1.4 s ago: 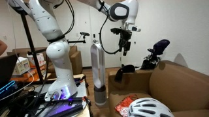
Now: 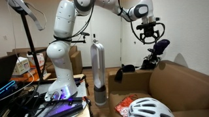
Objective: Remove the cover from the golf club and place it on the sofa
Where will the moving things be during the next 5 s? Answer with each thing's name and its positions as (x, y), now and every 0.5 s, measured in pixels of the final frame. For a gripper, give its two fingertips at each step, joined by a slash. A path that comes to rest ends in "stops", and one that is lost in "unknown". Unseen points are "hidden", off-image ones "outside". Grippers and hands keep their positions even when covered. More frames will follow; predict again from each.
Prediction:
black robot gripper: (144, 44)/(155, 44) (147, 43)/(159, 42) (149, 43)/(160, 41) (151, 45)/(161, 42) (151, 47)/(160, 44) (153, 47)/(161, 44) (155, 46)/(163, 42) (155, 47)/(162, 43) (158, 45)/(161, 43) (160, 42)/(162, 41) (162, 40)/(164, 39)

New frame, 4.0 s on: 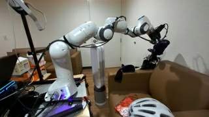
dark purple golf club cover: (160, 47) (161, 46) (163, 44) (166, 43) (172, 42) (177, 42) (167, 52) (155, 61) (143, 70) (135, 77) (129, 84)
black robot gripper: (158, 45)/(161, 43) (160, 42)/(162, 41) (162, 40)/(164, 39) (168, 37)/(169, 37) (178, 35)/(179, 34) (180, 35)/(181, 34) (169, 42)/(170, 41) (158, 51)/(159, 51) (146, 62)/(148, 62) (139, 69)/(141, 70) (134, 76)/(135, 77)

